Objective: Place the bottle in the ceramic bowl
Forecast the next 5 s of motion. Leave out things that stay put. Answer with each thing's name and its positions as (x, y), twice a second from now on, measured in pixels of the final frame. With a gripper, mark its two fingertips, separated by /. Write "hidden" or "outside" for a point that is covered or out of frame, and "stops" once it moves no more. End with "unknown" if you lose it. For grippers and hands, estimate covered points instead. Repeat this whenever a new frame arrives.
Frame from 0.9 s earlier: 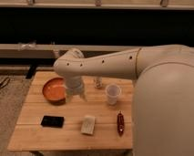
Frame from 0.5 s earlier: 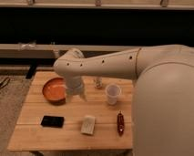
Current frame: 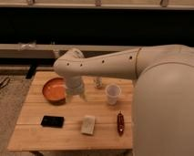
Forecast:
robot's right gripper: (68, 102)/(87, 101) (68, 102)/(87, 101) (68, 103)/(87, 101) (68, 103)/(87, 101) (70, 103)/(88, 101) (80, 93)/(98, 90) (89, 85)/(104, 80) (96, 83)/(110, 77) (93, 83)/(106, 78) (92, 81)/(106, 77) (92, 79)/(107, 76)

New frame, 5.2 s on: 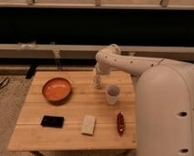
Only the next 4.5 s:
clear plastic bottle: (98, 78) (97, 77) (97, 77) (96, 78) (87, 81) (76, 80) (65, 80) (60, 82) (60, 85) (59, 87)
robot's right gripper: (92, 78)/(106, 75) (90, 77)/(105, 75) (92, 78)/(100, 76) (96, 77)/(97, 77) (86, 79)/(87, 79) (67, 79)/(68, 79) (58, 78)/(61, 76) (52, 84)/(65, 75) (51, 89)/(67, 79) (51, 91)/(66, 80)

